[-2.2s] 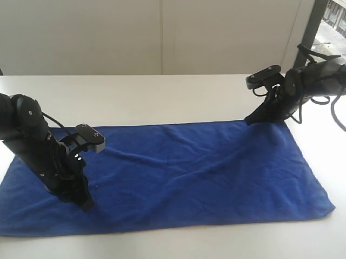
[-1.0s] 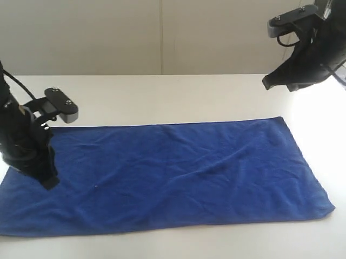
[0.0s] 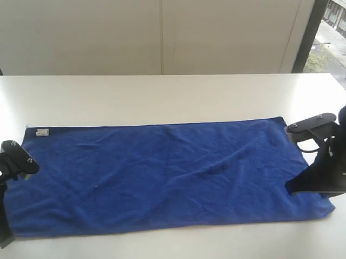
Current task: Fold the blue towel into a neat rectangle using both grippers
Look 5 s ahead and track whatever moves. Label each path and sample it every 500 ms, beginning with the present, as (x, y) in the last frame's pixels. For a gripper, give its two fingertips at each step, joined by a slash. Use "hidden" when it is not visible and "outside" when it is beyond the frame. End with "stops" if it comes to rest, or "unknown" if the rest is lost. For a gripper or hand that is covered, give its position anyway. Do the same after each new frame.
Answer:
blue towel: (164, 177) (164, 177) (164, 177) (164, 177) (164, 177) (164, 177) (164, 177) (166, 178) (169, 179) stops
robot's left gripper: outside outside outside outside (2, 196)/(3, 197) (12, 204)/(13, 205) (12, 204)/(13, 206) (11, 205)/(13, 206) (11, 204)/(13, 206) (13, 205)/(15, 206) (18, 201)/(19, 203)
robot's right gripper: (322, 194)/(322, 194) (320, 211)/(320, 211) (326, 215)/(326, 215) (330, 219)/(330, 219) (324, 191)/(324, 191) (316, 200)/(316, 200) (320, 207)/(321, 207) (330, 216)/(330, 216) (342, 219)/(342, 219) (323, 137)/(323, 137) (286, 122)/(286, 122)

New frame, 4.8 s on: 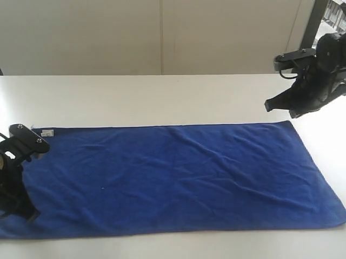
blue towel: (171, 180) (171, 180) (174, 178) (176, 176) stops
robot's left gripper: (15, 203)/(17, 204) (18, 201)/(20, 202) (19, 201)/(21, 202) (19, 201)/(21, 202) (23, 201)/(25, 202) (10, 132)/(12, 133) outside outside stops
robot's right gripper: (293, 117)/(293, 117) (279, 126)/(279, 126) (283, 123)/(283, 123) (291, 121)/(291, 121) (294, 101)/(295, 100) (313, 127)/(313, 127) (307, 156)/(323, 155) (313, 149)/(328, 148) (308, 154)/(328, 152) (305, 157)/(322, 156) (308, 158)/(317, 158)

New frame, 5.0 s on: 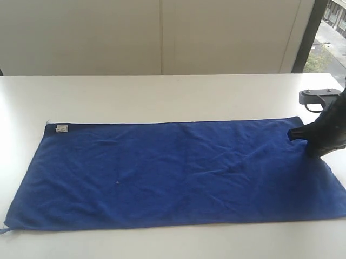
blue towel: (178, 174) (175, 174) (158, 174) (139, 175) (126, 176) (112, 177) (104, 178) (103, 178) (102, 178) (102, 178) (106, 177)
robot's right gripper: (308, 158)/(317, 158) (295, 146)/(297, 146) (253, 130)/(254, 130) (204, 113)/(205, 112) (156, 112)/(157, 112) (90, 122)/(91, 122) (52, 128)/(53, 127) (43, 132)/(44, 132) (27, 155)/(58, 143) (112, 118)/(121, 112) (161, 159)/(161, 159)

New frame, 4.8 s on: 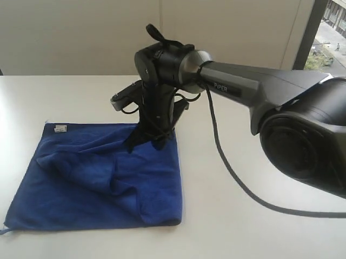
blue towel: (102, 178) (111, 177) (148, 177) (185, 177) (200, 178) (200, 178) (200, 178) (200, 178) (200, 178) (198, 178) (197, 186)
robot's left gripper: outside outside outside outside outside outside (92, 133)/(93, 134) (150, 130)/(151, 132) (129, 130)/(130, 131) (92, 131)/(93, 132) (92, 132)/(94, 133)
robot's right gripper: (156, 147)/(156, 147) (175, 161)/(175, 161) (218, 164)/(218, 164) (263, 172)/(263, 172) (253, 137)/(253, 137) (238, 129)/(238, 129) (234, 129)/(234, 129) (224, 141)/(224, 141) (193, 156)/(193, 156) (157, 182)/(157, 182) (153, 204)/(153, 204)

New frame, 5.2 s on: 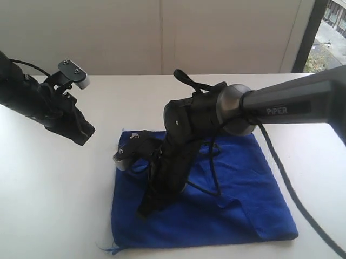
robot's left gripper: (94, 133)/(96, 134) (120, 137)/(130, 142) (123, 136)/(134, 143) (127, 145)/(137, 153) (130, 145)/(139, 154) (128, 148)/(138, 157) (128, 151)/(138, 160) (132, 154)/(134, 156) (129, 151)/(137, 159) (135, 145)/(139, 149) (136, 147)/(138, 148)
robot's right gripper: (157, 209)/(157, 209) (162, 168)/(162, 168) (167, 179)/(167, 179) (174, 172)/(174, 172) (178, 176)/(178, 176) (178, 176)/(178, 176) (178, 176)/(178, 176) (178, 176)/(178, 176) (178, 176)/(178, 176) (178, 176)/(178, 176) (179, 169)/(179, 169)

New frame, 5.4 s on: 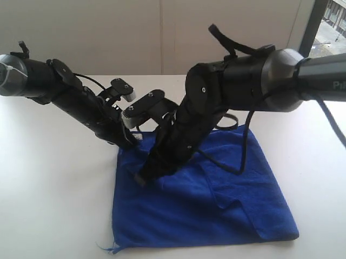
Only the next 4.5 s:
robot's left gripper: (136, 145)/(138, 146) (135, 136)/(136, 137) (133, 131)/(134, 133) (131, 129)/(133, 130) (129, 129)/(134, 132) (122, 103)/(137, 114) (155, 117)/(165, 132) (189, 139)/(199, 156) (199, 157)/(205, 178) (199, 156)/(205, 175)
robot's right gripper: (154, 175)/(162, 167) (131, 221)/(131, 221) (129, 226)/(129, 226) (129, 227)/(129, 227) (129, 227)/(129, 227) (145, 177)/(145, 177) (241, 119)/(241, 118) (228, 135)/(228, 135) (224, 142)/(224, 142) (222, 141)/(222, 141)

